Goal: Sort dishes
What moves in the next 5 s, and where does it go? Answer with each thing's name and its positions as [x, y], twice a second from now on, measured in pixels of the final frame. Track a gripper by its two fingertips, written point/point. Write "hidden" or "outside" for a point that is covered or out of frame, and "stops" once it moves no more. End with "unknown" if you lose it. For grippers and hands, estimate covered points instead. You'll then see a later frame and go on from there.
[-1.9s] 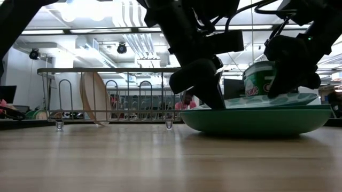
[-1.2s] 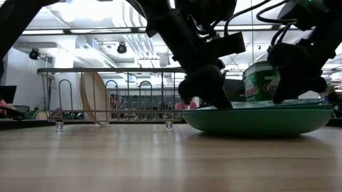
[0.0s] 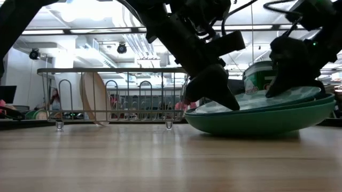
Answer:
white plate with green pattern: [258, 101] [262, 100] [268, 100] [270, 100] [272, 100] [275, 98] [276, 96] [269, 90] [261, 84] [259, 79] [259, 77]
large green plate: [260, 117] [260, 117] [265, 118] [265, 118] [267, 118] [269, 118] [271, 118] [270, 120] [269, 122] stops
dark teal plate: [260, 111] [260, 110] [264, 111] [265, 111] [266, 111] [269, 111] [270, 111] [269, 114] [268, 117] stops
wire dish rack: [113, 97] [113, 97] [113, 97] [106, 97] [100, 98] stops
tan wooden plate: [96, 98] [96, 98] [96, 98] [90, 99] [86, 99] stops
robot's left gripper: [237, 111]/[237, 111] [236, 105]/[236, 105] [239, 95]/[239, 95] [217, 84]/[217, 84] [209, 89]/[213, 87] [210, 90]/[218, 88] [211, 90]/[221, 88] [224, 82]/[233, 79] [232, 75]/[235, 73] [233, 63]/[234, 62] [235, 60]/[236, 59]
robot's right gripper: [270, 101]/[270, 102] [274, 98]/[274, 98] [277, 100]/[277, 100] [278, 100]/[278, 100] [279, 99]/[279, 99] [278, 96]/[278, 96] [274, 89]/[274, 89] [268, 81]/[268, 81] [261, 74]/[261, 74] [259, 63]/[259, 63] [260, 62]/[259, 65]

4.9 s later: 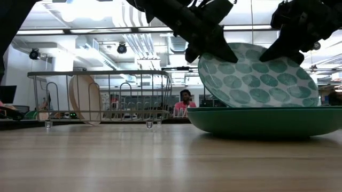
white plate with green pattern: [259, 78] [262, 74] [263, 65] [254, 47] [240, 26] [212, 13] [173, 16] [155, 33] [160, 41] [171, 37] [175, 36]
robot's left gripper: [234, 61]/[235, 60] [240, 53]/[242, 52] [242, 46]/[243, 45] [230, 37]/[235, 29] [188, 18]/[189, 3] outside outside outside [81, 9]/[88, 13] [74, 44]/[74, 44] [68, 64]/[68, 64]
robot's right gripper: [259, 63]/[259, 64] [266, 62]/[264, 69] [265, 54]/[265, 54] [262, 32]/[262, 33] [257, 15]/[257, 15] outside outside [157, 18]/[157, 18] [161, 23]/[161, 23] [173, 18]/[173, 18] [177, 20]/[177, 20]

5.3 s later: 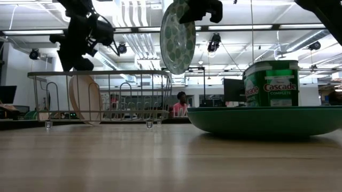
white plate with green pattern: [178, 37] [177, 36] [177, 35] [177, 35] [174, 37] [163, 39] [149, 44] [140, 54] [138, 63] [137, 69] [136, 72]
wire dish rack: [100, 98] [100, 98] [103, 98] [111, 97] [124, 97] stops
tan wooden plate: [86, 99] [86, 99] [88, 99] [95, 99] [104, 98] stops
robot's left gripper: [65, 73]/[65, 73] [62, 83]/[62, 83] [69, 85]/[69, 85] [67, 85]/[67, 85] [79, 80]/[79, 80] [75, 69]/[75, 69] [73, 55]/[73, 55] [74, 50]/[74, 50] [75, 50]/[75, 50] [77, 51]/[77, 51] [78, 53]/[78, 53]
robot's right gripper: [178, 21]/[178, 20] [178, 20]/[178, 20] [177, 19]/[177, 19] [178, 19]/[177, 19] [177, 19]/[177, 19] [167, 19]/[167, 19] [156, 20]/[155, 19] [145, 32]/[145, 32] [142, 43]/[142, 43] [142, 50]/[142, 50] [140, 52]/[140, 51]

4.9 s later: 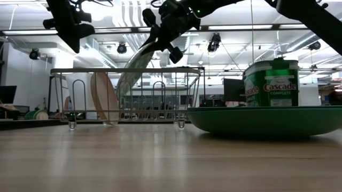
white plate with green pattern: [136, 71] [139, 73] [144, 77] [146, 84] [143, 92] [140, 93] [140, 94] [141, 95] [137, 92] [129, 91] [129, 93]
wire dish rack: [126, 97] [126, 97] [126, 97] [126, 97] [126, 97] [126, 97] [126, 97] [126, 97] [126, 97] [119, 97] [114, 97]
tan wooden plate: [105, 98] [105, 98] [105, 98] [105, 98] [105, 98] [105, 98] [105, 98] [105, 98] [105, 98] [99, 98] [95, 98]
robot's right gripper: [140, 50]/[140, 50] [142, 52]/[142, 52] [149, 55]/[149, 55] [147, 63]/[147, 63] [143, 75]/[142, 74] [144, 76]/[141, 74] [144, 77]/[141, 74] [149, 81]/[143, 76] [144, 65]/[138, 58] [131, 62]/[128, 57] [139, 69]/[135, 64]

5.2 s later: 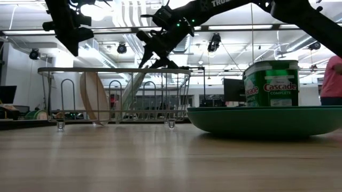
white plate with green pattern: [131, 94] [132, 96] [133, 97] [136, 93] [140, 90] [140, 87] [140, 85] [147, 75] [159, 59] [168, 41] [167, 25]
wire dish rack: [114, 97] [114, 97] [114, 97] [120, 97] [125, 96] [123, 96] stops
tan wooden plate: [95, 98] [95, 98] [95, 98] [100, 98] [105, 98] stops
robot's left gripper: [76, 56]/[76, 56] [76, 57]/[76, 57] [76, 56]/[76, 56] [77, 56]/[77, 56] [77, 56]/[77, 56] [78, 56]/[78, 56] [78, 56]/[78, 56] [78, 58]/[78, 58] [84, 53]/[84, 53] [95, 34]/[95, 34] [97, 27]/[97, 27]
robot's right gripper: [143, 73]/[139, 68] [150, 78]/[145, 74] [147, 78]/[142, 74] [142, 72]/[142, 72] [144, 65]/[144, 65] [144, 63]/[144, 63] [144, 61]/[144, 61] [149, 57]/[149, 57] [160, 37]/[160, 37] [181, 26]/[181, 26] [183, 10]/[183, 10]

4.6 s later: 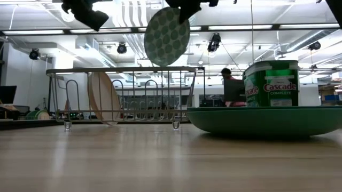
white plate with green pattern: [167, 36] [167, 22] [168, 39] [175, 50] [182, 60] [186, 65] [187, 69] [186, 72] [186, 74] [185, 76] [185, 78]
robot's left gripper: [98, 31]/[98, 31] [98, 26]/[98, 26] [97, 15]/[97, 15] [96, 15]/[96, 15] [101, 20]/[101, 20] [106, 26]/[106, 26] [105, 30]/[105, 30] stops
robot's right gripper: [182, 22]/[182, 22] [184, 9]/[184, 9] [184, 29]/[184, 29] [196, 44]/[196, 44] [204, 46]/[204, 46] [205, 48]/[205, 48] [203, 54]/[203, 54] [200, 55]/[200, 55] [199, 55]/[199, 55] [196, 55]/[198, 55] [194, 55]/[197, 55]

